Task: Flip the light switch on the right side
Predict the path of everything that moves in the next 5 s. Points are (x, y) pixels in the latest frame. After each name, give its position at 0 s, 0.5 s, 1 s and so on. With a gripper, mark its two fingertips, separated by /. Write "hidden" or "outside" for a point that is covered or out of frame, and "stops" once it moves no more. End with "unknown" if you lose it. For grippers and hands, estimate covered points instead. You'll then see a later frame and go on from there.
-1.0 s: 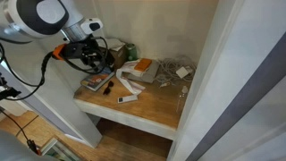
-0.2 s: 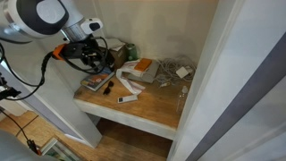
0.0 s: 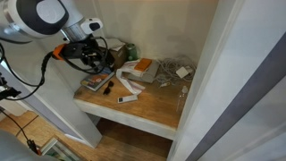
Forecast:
gripper: (113, 70)/(99, 70) (113, 70)/(99, 70) (118, 68)/(103, 68) (131, 61)/(118, 62) (146, 61)/(136, 61) (164, 62)/(156, 60) (174, 64)/(167, 61) (174, 63)/(168, 60) (181, 65)/(176, 62) (188, 66)/(187, 65) (196, 67)/(196, 67)

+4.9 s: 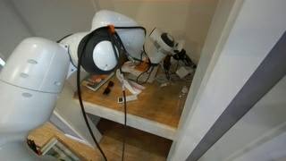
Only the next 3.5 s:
gripper: (195, 67)/(195, 67) (201, 69)/(201, 68) (206, 68)/(206, 68) (203, 68)/(203, 68) (193, 59)/(192, 57) (184, 56)/(179, 52) (167, 59)/(158, 55) (154, 66)/(144, 61)

